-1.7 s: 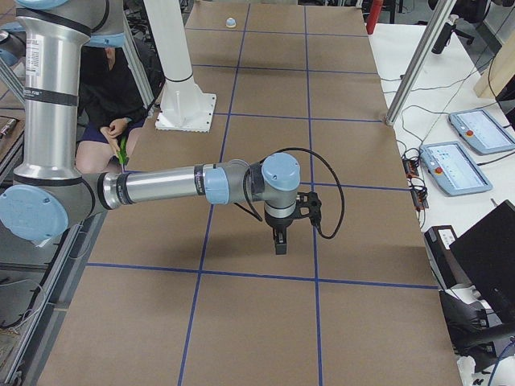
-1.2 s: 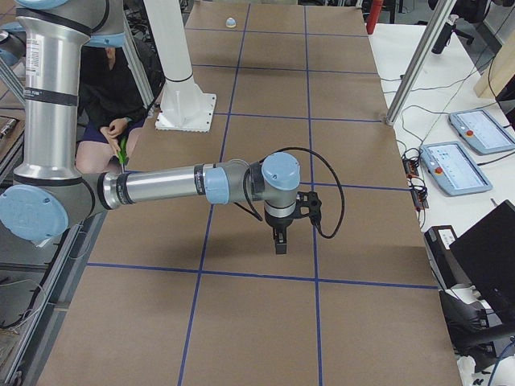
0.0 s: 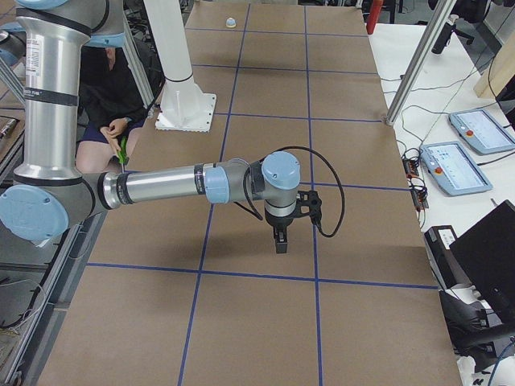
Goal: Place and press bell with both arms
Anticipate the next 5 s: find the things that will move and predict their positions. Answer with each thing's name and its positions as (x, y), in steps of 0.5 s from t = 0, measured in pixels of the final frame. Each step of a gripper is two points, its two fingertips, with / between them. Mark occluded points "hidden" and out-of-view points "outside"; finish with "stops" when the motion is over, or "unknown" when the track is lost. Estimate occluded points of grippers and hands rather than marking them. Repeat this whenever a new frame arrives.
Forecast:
robot's left gripper: outside outside (271, 6)/(267, 12) (254, 11)/(250, 16) (243, 14)/(239, 19) (237, 18)/(234, 24) (234, 19)/(231, 25) (233, 19)/(229, 26) stops

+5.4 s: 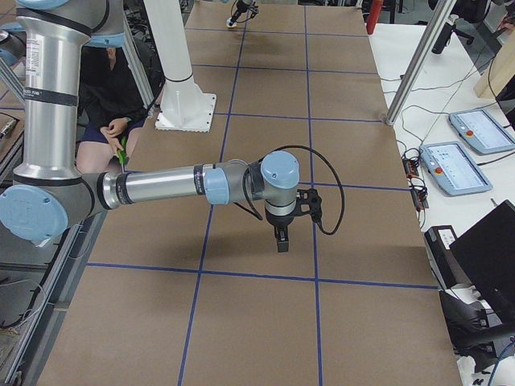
small blue and white bell: (231, 23) (237, 27) (256, 39) (276, 51) (293, 66) (300, 92) (301, 100) (301, 106) (301, 112) hidden hidden
robot's left gripper: (233, 23)/(229, 27) (241, 28)/(238, 32) (260, 37)/(257, 41) (279, 43)/(278, 49) (294, 63)/(295, 70) (300, 89)/(302, 97) (300, 102)/(302, 110) (299, 107)/(301, 115) (300, 105)/(302, 116) (311, 90)/(315, 100) (319, 58)/(320, 66)
robot's right gripper: (278, 221)/(282, 248) (278, 221)/(282, 247) (279, 221)/(283, 247) (279, 220)/(283, 246) (279, 219)/(284, 246) (279, 219)/(284, 246) (279, 219)/(283, 246) (279, 218)/(283, 245) (279, 218)/(283, 244) (289, 206)/(293, 232) (305, 175)/(308, 200)

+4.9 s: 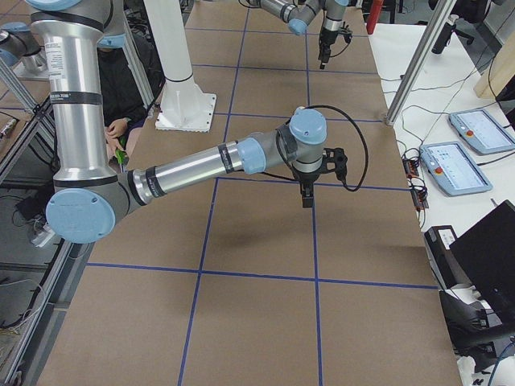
robot's left gripper: (318, 62)/(320, 70) (317, 26)/(314, 33) outside/(302, 4) outside outside stops
robot's right gripper: (304, 179)/(306, 204) (313, 133)/(318, 155) (307, 105)/(312, 124) (303, 95)/(307, 111) (301, 93)/(304, 104) (301, 101)/(301, 102) (302, 104)/(302, 104) (301, 108)/(301, 108) (299, 109)/(299, 109) (302, 102)/(302, 102) (312, 96)/(312, 98)

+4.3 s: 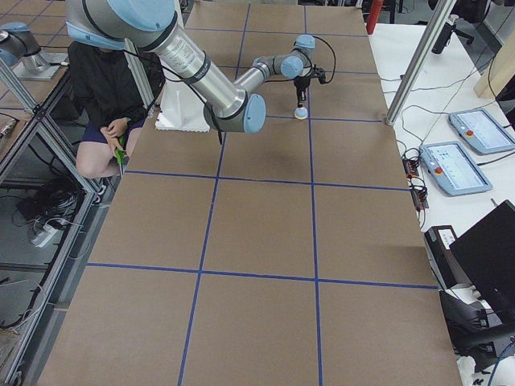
robot's right gripper: (299, 107)/(299, 107) (307, 96)/(307, 96) (321, 100)/(323, 109) (340, 132)/(347, 152) (319, 184)/(327, 208) (293, 218)/(299, 244) (287, 228)/(292, 254) stops

